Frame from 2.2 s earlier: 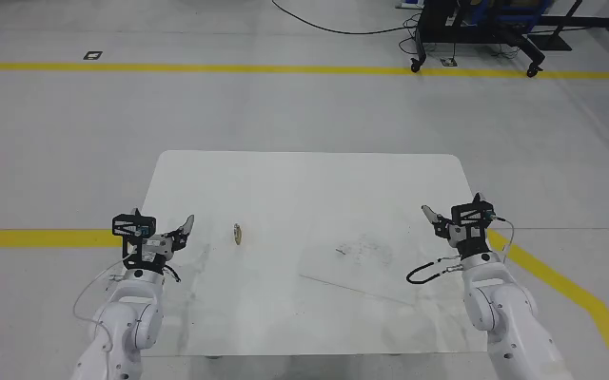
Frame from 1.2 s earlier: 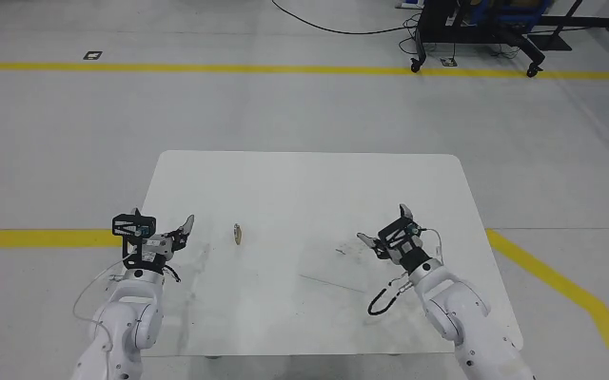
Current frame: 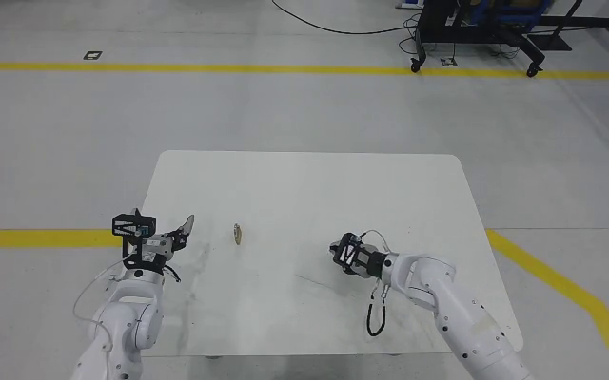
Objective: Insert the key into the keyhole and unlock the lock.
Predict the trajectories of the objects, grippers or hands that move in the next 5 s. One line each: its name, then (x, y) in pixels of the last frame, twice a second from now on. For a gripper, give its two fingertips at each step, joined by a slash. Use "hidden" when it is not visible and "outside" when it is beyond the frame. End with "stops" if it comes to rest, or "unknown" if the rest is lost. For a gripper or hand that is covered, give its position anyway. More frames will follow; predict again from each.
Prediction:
small silver key: (336, 251) (333, 248) (343, 227) (332, 225) (315, 226) (305, 228) (295, 231) (296, 231) (296, 233) (296, 231) (290, 223)
robot's left gripper: (137, 212)/(198, 219) (137, 212)/(198, 219) (137, 212)/(198, 219) (142, 207)/(187, 202) (247, 200)/(237, 193) (279, 228)/(279, 237) (288, 237)/(290, 244) (288, 237)/(296, 251) (293, 234)/(297, 239) (296, 239)/(296, 239) (290, 233)/(290, 233)
robot's right gripper: (331, 249)/(331, 249) (329, 243)/(329, 243) (346, 215)/(346, 215) (339, 219)/(339, 218) (318, 214)/(318, 213) (302, 220)/(302, 220) (299, 219)/(299, 219) (299, 220)/(299, 219) (300, 222)/(300, 222) stops

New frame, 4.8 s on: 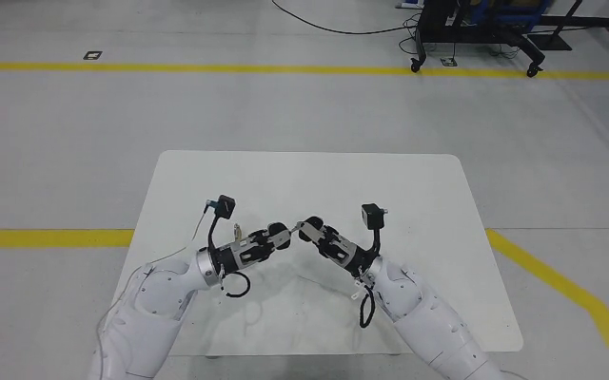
small silver key: (295, 228) (284, 215) (272, 203) (272, 213) (286, 245) (293, 259) (301, 254) (317, 242) (325, 237) stops
robot's left gripper: (290, 232)/(291, 233) (287, 227)/(287, 227) (261, 200)/(261, 200) (264, 218)/(264, 218) (284, 252)/(284, 253) (287, 257)/(288, 257) (290, 257)/(290, 257) (274, 243)/(287, 255) (196, 220)/(242, 251) (213, 226)/(257, 250) (230, 229)/(241, 235)
robot's right gripper: (301, 224)/(301, 224) (296, 226)/(296, 226) (301, 239)/(300, 222) (305, 251)/(301, 241) (300, 264)/(299, 258) (296, 259)/(296, 256) (294, 259)/(294, 259) (325, 238)/(325, 238) stops

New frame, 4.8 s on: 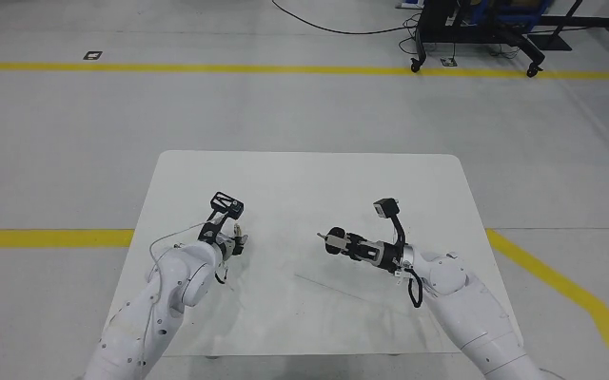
small silver key: (325, 237) (325, 237) (325, 237) (325, 237) (325, 237) (325, 237) (325, 237) (325, 237) (306, 237) (281, 230) (284, 222)
brass padlock: (238, 234) (238, 234) (238, 234) (238, 237) (238, 237) (227, 236) (241, 232) (252, 221) (259, 223) (265, 228) (271, 235)
robot's left gripper: (219, 225)/(250, 240) (236, 232)/(237, 232) (237, 232)/(238, 232) (230, 233)/(246, 240) (237, 235)/(238, 235) (226, 235)/(227, 236) (238, 228)/(238, 228) (243, 216)/(243, 216) (249, 218)/(249, 218) (256, 222)/(255, 222) (260, 230)/(259, 230)
robot's right gripper: (325, 238)/(324, 238) (325, 238)/(324, 238) (325, 238)/(324, 238) (325, 238)/(324, 238) (325, 238)/(324, 238) (325, 238)/(324, 238) (325, 238)/(324, 238) (325, 238)/(324, 238) (306, 237)/(306, 237) (279, 229)/(279, 229) (275, 222)/(275, 222)

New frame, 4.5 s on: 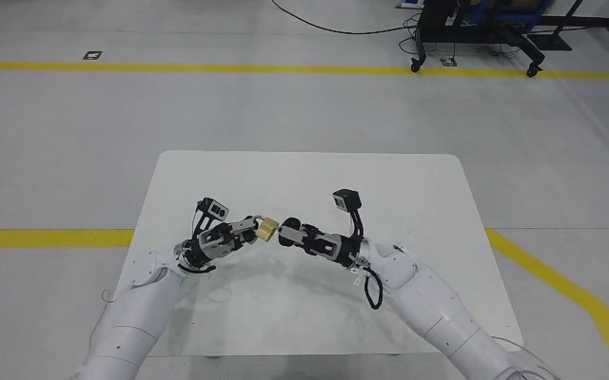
small silver key: (281, 230) (284, 222) (288, 214) (289, 209) (282, 221) (283, 226) (286, 229) (295, 241) (304, 253) (298, 262) (293, 258)
brass padlock: (265, 228) (271, 235) (276, 243) (279, 249) (276, 251) (271, 250) (265, 248) (269, 247) (274, 246) (273, 237) (275, 236)
robot's left gripper: (256, 222)/(255, 222) (260, 230)/(259, 230) (264, 237)/(263, 237) (274, 255)/(273, 254) (270, 250)/(269, 250) (267, 246)/(266, 245) (258, 241)/(257, 241) (265, 239)/(264, 239) (270, 239)/(269, 238) (264, 228)/(263, 227) (269, 229)/(269, 229)
robot's right gripper: (279, 229)/(279, 229) (275, 222)/(275, 222) (283, 212)/(283, 212) (287, 210)/(287, 210) (280, 224)/(280, 224) (278, 231)/(278, 231) (287, 230)/(287, 230) (289, 236)/(289, 236) (305, 254)/(305, 254) (300, 260)/(300, 260) (293, 257)/(293, 257)

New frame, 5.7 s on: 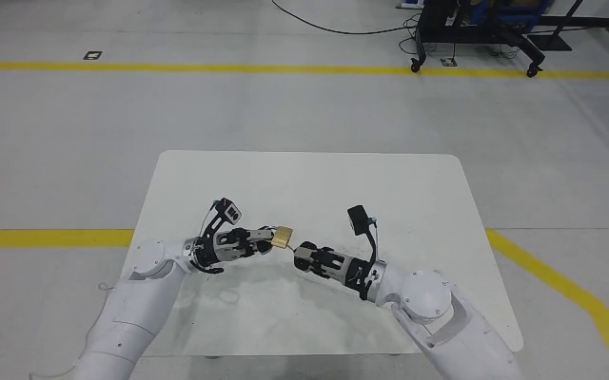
small silver key: (293, 251) (299, 253) (295, 263) (292, 263) (291, 263) (290, 263) (289, 260) (286, 249) (283, 235) stops
brass padlock: (279, 237) (275, 240) (273, 251) (274, 253) (275, 255) (276, 257) (277, 257) (273, 247) (266, 234) stops
robot's left gripper: (273, 234)/(273, 234) (270, 239)/(269, 238) (268, 249)/(267, 248) (269, 251)/(268, 250) (269, 251)/(268, 251) (270, 255)/(270, 254) (272, 257)/(271, 257) (269, 248)/(268, 248) (254, 233)/(254, 232) stops
robot's right gripper: (294, 251)/(294, 251) (298, 253)/(298, 254) (295, 264)/(295, 264) (292, 264)/(292, 264) (293, 262)/(293, 262) (290, 267)/(290, 268) (290, 261)/(290, 261) (286, 251)/(303, 267) (349, 195)/(320, 228) (305, 208)/(304, 209) (286, 220)/(285, 220)

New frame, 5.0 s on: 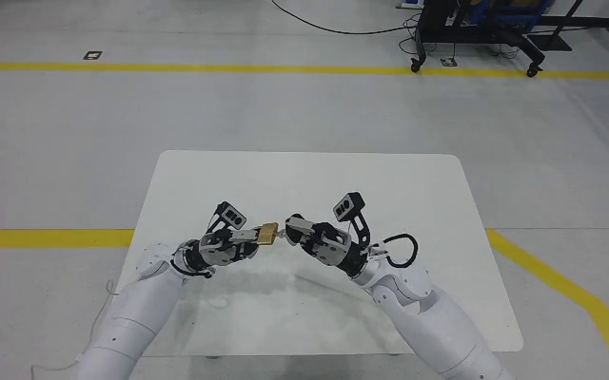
small silver key: (280, 234) (280, 232) (284, 247) (285, 255) (287, 264) (287, 269) (287, 271) (286, 272) (285, 266) (283, 267) (269, 269)
brass padlock: (265, 234) (265, 235) (266, 247) (269, 255) (271, 262) (272, 266) (271, 267) (270, 266) (269, 260) (269, 258) (263, 256)
robot's left gripper: (258, 235)/(257, 234) (258, 238)/(258, 237) (261, 250)/(260, 249) (265, 263)/(264, 263) (264, 266)/(264, 265) (265, 268)/(264, 268) (269, 271)/(269, 271) (271, 262)/(271, 262) (272, 255)/(272, 255) (274, 248)/(274, 249) (271, 243)/(271, 244)
robot's right gripper: (286, 220)/(285, 220) (290, 219)/(289, 220) (316, 204)/(290, 246) (297, 237)/(293, 269) (287, 253)/(286, 272) (287, 263)/(287, 266) (288, 270)/(288, 271) (287, 271)/(287, 272) (287, 266)/(287, 266) (284, 268)/(284, 268) (286, 259)/(286, 259)

